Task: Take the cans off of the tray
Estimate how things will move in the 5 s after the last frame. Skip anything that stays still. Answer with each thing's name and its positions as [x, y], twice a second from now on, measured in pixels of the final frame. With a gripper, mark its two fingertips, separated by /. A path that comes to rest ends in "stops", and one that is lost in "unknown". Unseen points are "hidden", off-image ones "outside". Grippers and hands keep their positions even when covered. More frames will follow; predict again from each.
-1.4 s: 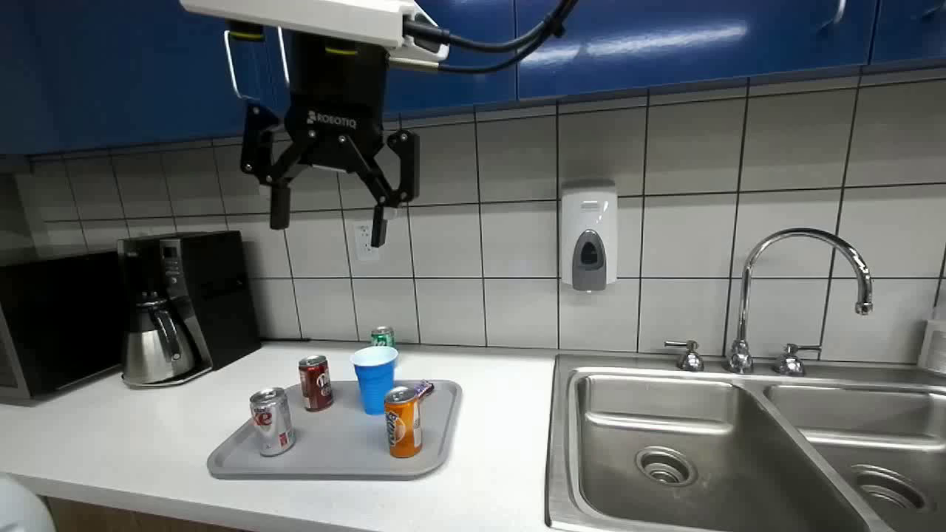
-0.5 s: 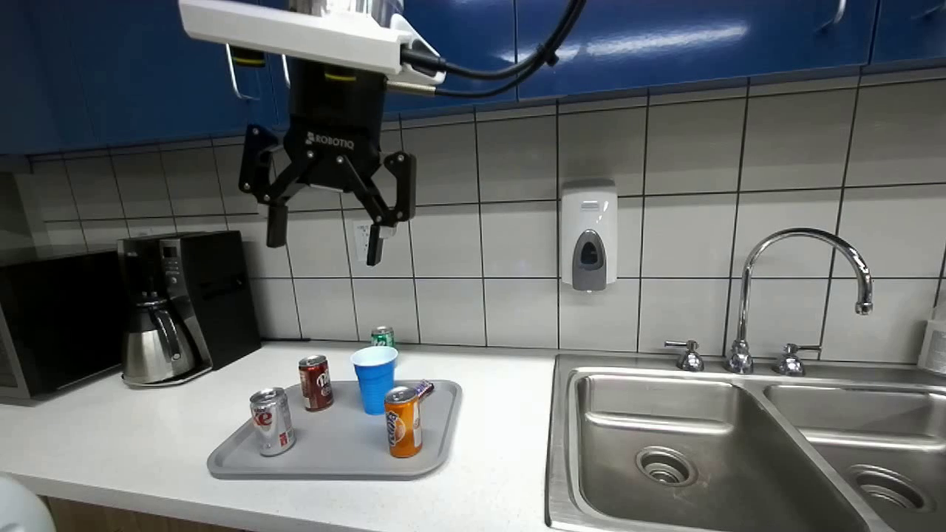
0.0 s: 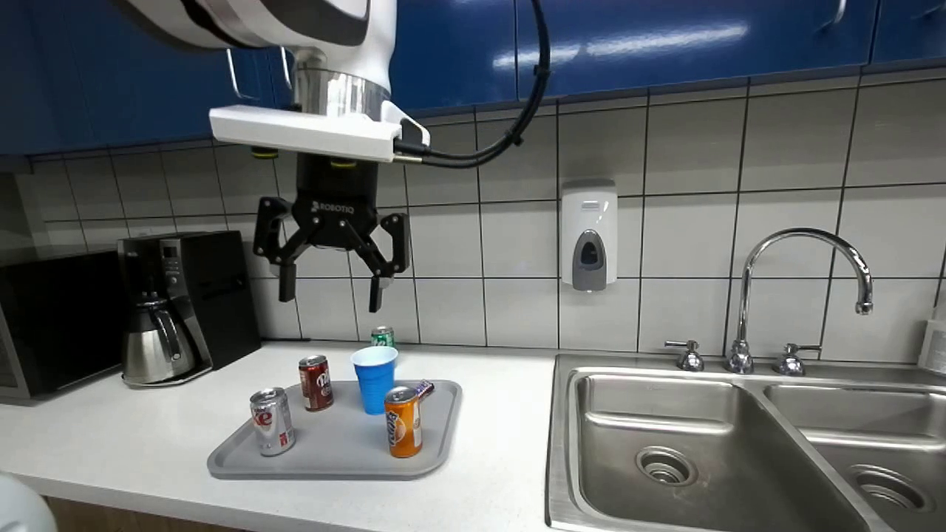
gripper: [376, 310]/[294, 302] [411, 334]/[344, 333] [420, 361]/[359, 364] [423, 376]/[367, 379] [426, 390]/[372, 394] [432, 396]/[381, 401] [430, 402]/[380, 407] [429, 411]/[379, 415] [429, 417]/[379, 422] [422, 422]/[388, 425] [417, 416]/[383, 418]

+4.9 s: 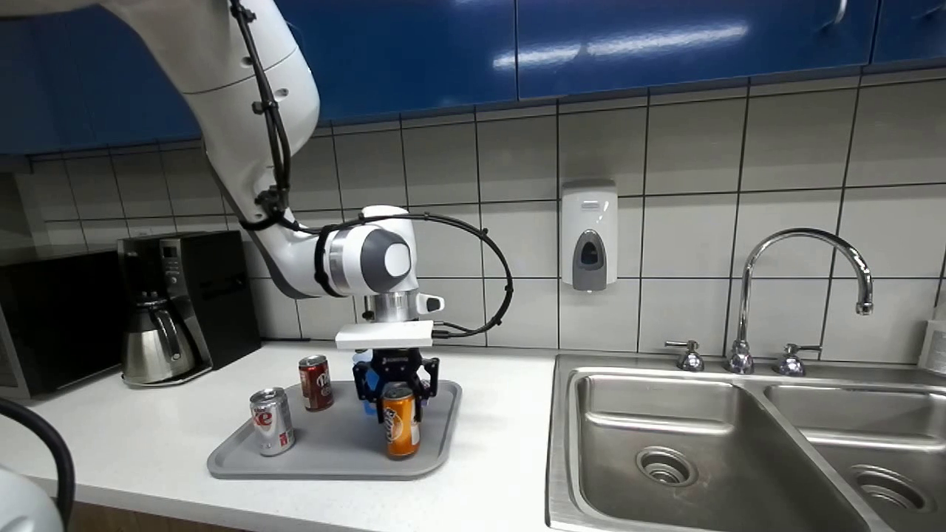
orange Fanta can: [401, 420] [429, 415] [457, 410] [483, 407] [484, 428] [483, 434] stops
gripper: [419, 420]/[384, 423] [435, 397]/[399, 398] [482, 395]/[445, 394] [504, 411]/[467, 410] [504, 431]/[467, 430] [505, 435]/[469, 434] [509, 434]/[459, 433] [508, 418]/[454, 418] [496, 376]/[441, 377] [445, 359]/[392, 361] [381, 358]/[326, 360]

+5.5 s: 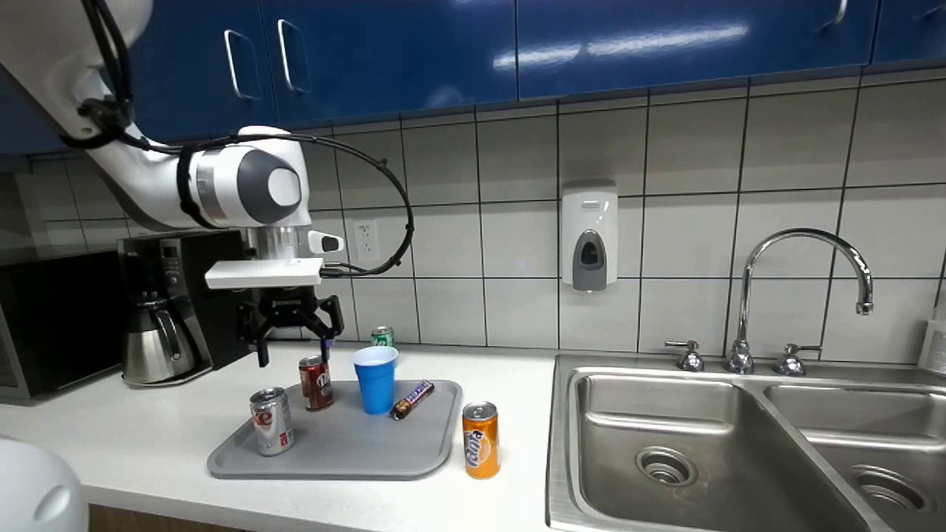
silver soda can: [272, 421] [272, 421] [272, 421] [272, 421] [272, 421] [272, 421] [272, 421] [272, 421] [271, 420] [269, 415] [248, 396]
gripper: [327, 360]/[269, 365] [315, 361]/[257, 366] [315, 363]/[257, 370] [302, 367]/[245, 376] [296, 375]/[242, 385] [294, 383]/[241, 396] [296, 395]/[244, 409] [298, 406]/[245, 421] [293, 413]/[252, 424] [290, 412]/[255, 421] [271, 389]/[237, 399]

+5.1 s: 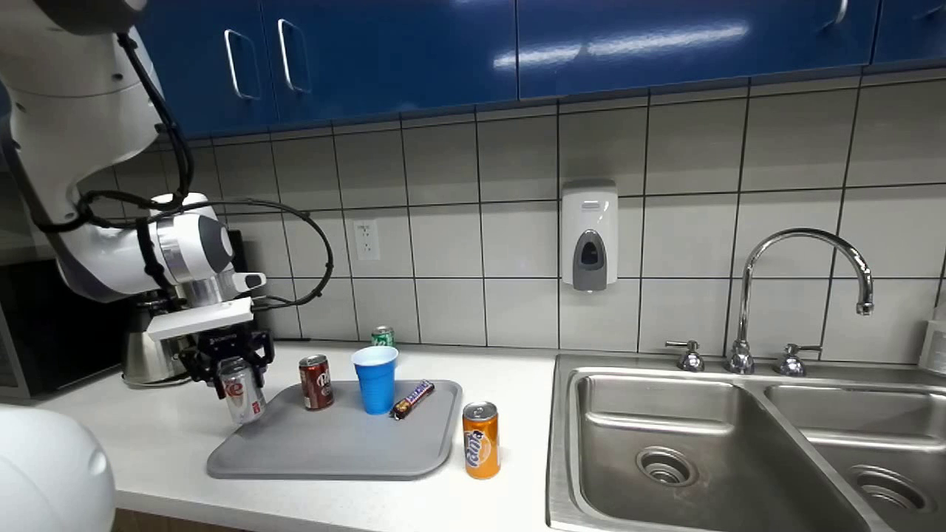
silver soda can: [241, 390] [211, 393] [195, 403] [197, 415] stops
gripper: [261, 385]/[227, 395] [221, 377]/[184, 389] [216, 398]/[179, 410] [219, 407]/[182, 419] [227, 397]/[173, 415] [228, 375]/[174, 393] [249, 345]/[198, 360] [296, 339]/[249, 352] [315, 351]/[270, 361] [327, 355]/[284, 363] [334, 359]/[293, 366]

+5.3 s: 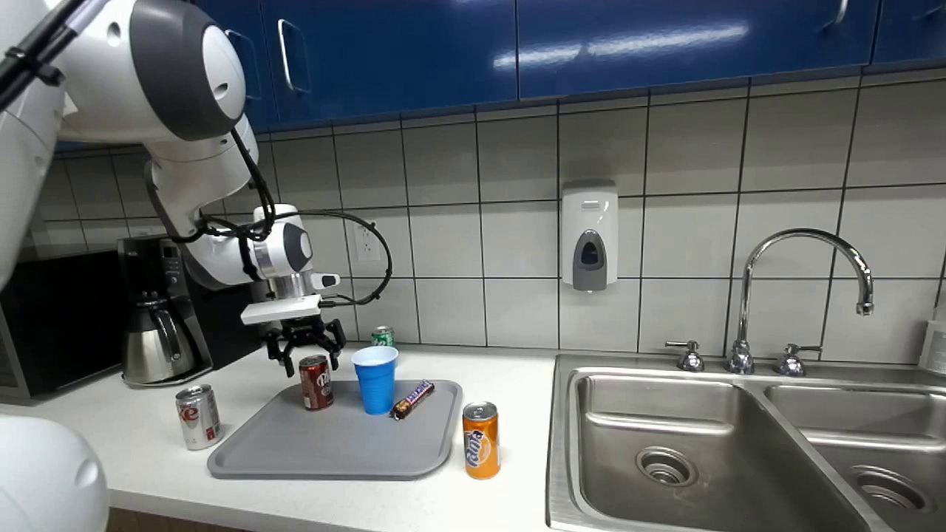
dark red Dr Pepper can: [315, 383] [315, 383] [312, 383] [295, 378] [258, 358] [253, 364] [248, 369] [244, 375] [246, 381] stops
gripper: [335, 368]/[294, 375] [336, 376]/[295, 384] [329, 380]/[302, 385] [313, 378]/[285, 383] [273, 354]/[243, 360] [262, 358]/[231, 365] [264, 369]/[234, 376] [263, 373]/[233, 380] [265, 377]/[234, 385] [271, 363]/[226, 375] [273, 339]/[229, 349]

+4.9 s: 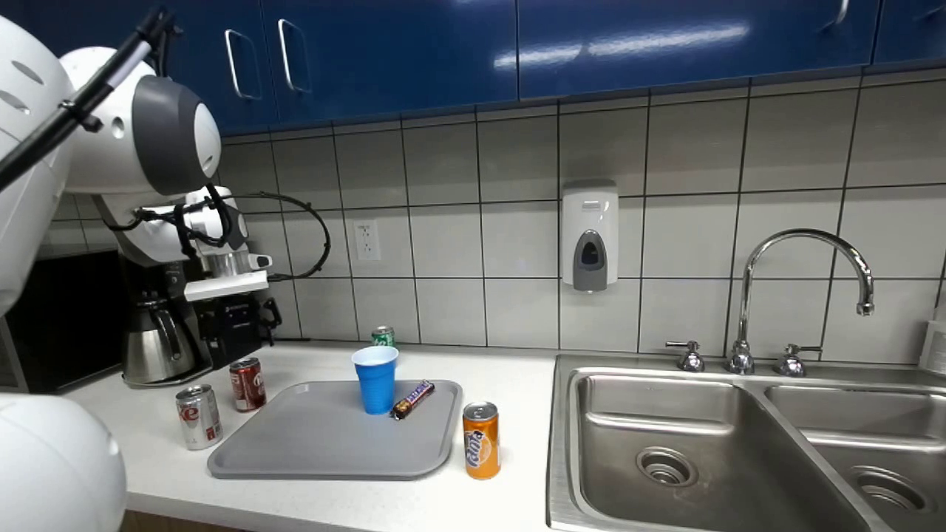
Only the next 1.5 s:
gripper: [272, 344]/[228, 356] [279, 331]/[234, 342] [292, 336]/[246, 348] [299, 356]/[249, 368]

